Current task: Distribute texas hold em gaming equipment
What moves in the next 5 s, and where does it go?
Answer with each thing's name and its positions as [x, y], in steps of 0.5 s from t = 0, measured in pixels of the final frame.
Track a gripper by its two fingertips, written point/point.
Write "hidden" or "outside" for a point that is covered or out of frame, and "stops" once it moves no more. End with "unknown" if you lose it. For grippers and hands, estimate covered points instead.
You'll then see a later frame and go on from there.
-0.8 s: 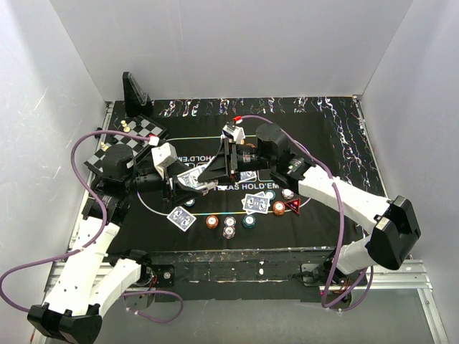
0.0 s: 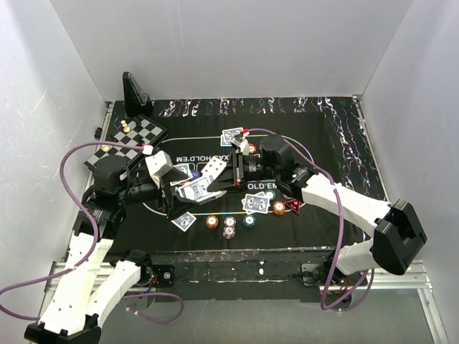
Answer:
deck of blue-backed playing cards: [199, 190] [191, 202] [183, 214] [177, 219] [177, 222] [180, 223] stops
robot's left gripper: [188, 176]/[200, 201] [170, 170]/[190, 186] [152, 162]/[176, 171] [146, 161]/[172, 168] [146, 161]/[172, 169] [148, 162]/[173, 170] [144, 161]/[170, 167] [140, 162]/[166, 165] [133, 160]/[158, 162] [121, 161]/[145, 158] [113, 170]/[135, 163]
robot's right gripper: [208, 188]/[208, 189] [214, 203]/[214, 203] [187, 212]/[187, 212] [182, 217]/[182, 217] [184, 218]/[185, 217] [187, 218]/[200, 217] [194, 206]/[211, 203] [259, 173]/[276, 175] [315, 153]/[334, 164] [337, 156]/[358, 167] [338, 165]/[359, 175]

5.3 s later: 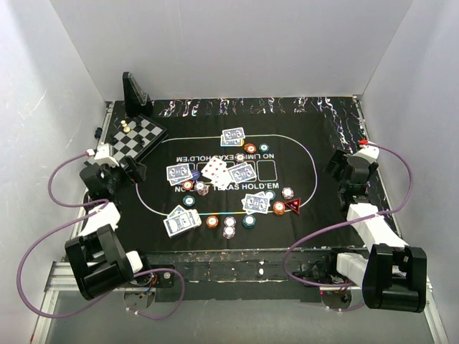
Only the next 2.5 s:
robot's left gripper: [124, 169]/[145, 165] [138, 163]/[160, 162] [136, 166]/[159, 163] [136, 165]/[159, 163] [140, 163]/[163, 162] [140, 163]/[163, 162]
robot's right gripper: [335, 161]/[356, 170] [333, 158]/[354, 165] [334, 160]/[355, 168] [328, 164]/[349, 171] [325, 163]/[346, 168] [325, 162]/[346, 167]

